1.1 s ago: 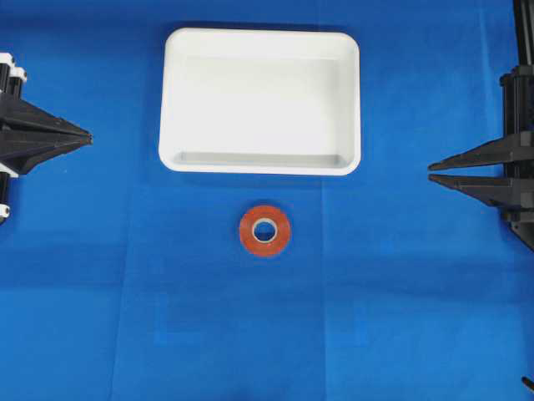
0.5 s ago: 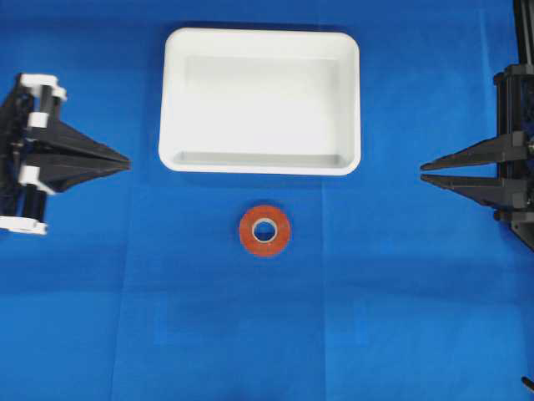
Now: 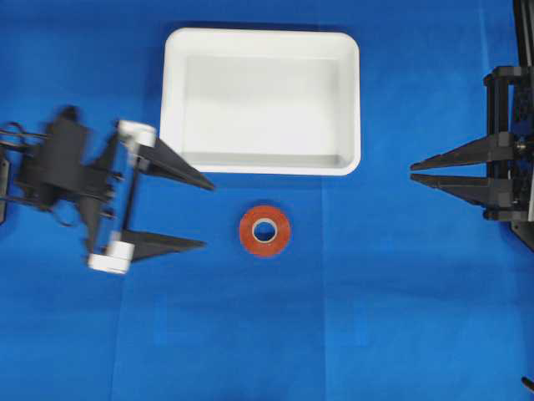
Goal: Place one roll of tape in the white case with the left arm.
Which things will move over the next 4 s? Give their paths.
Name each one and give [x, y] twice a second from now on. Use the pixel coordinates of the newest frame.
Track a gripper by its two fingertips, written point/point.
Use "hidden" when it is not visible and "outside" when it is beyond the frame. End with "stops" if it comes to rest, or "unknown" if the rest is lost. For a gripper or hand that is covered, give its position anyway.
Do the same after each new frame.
red tape roll: [264, 231] [264, 231] [264, 231] [264, 231] [259, 208] [255, 154] [251, 111] stops
robot's left gripper: [211, 184]/[198, 250] [261, 211]/[257, 269] [268, 222]/[266, 274] [263, 240]/[263, 258] [261, 222]/[260, 241] [255, 116]/[257, 134] [256, 111]/[260, 135] [247, 87]/[254, 130] [208, 114]/[212, 163]
robot's right gripper: [426, 158]/[426, 158] [421, 159]/[421, 159] [418, 161]/[418, 160] stops

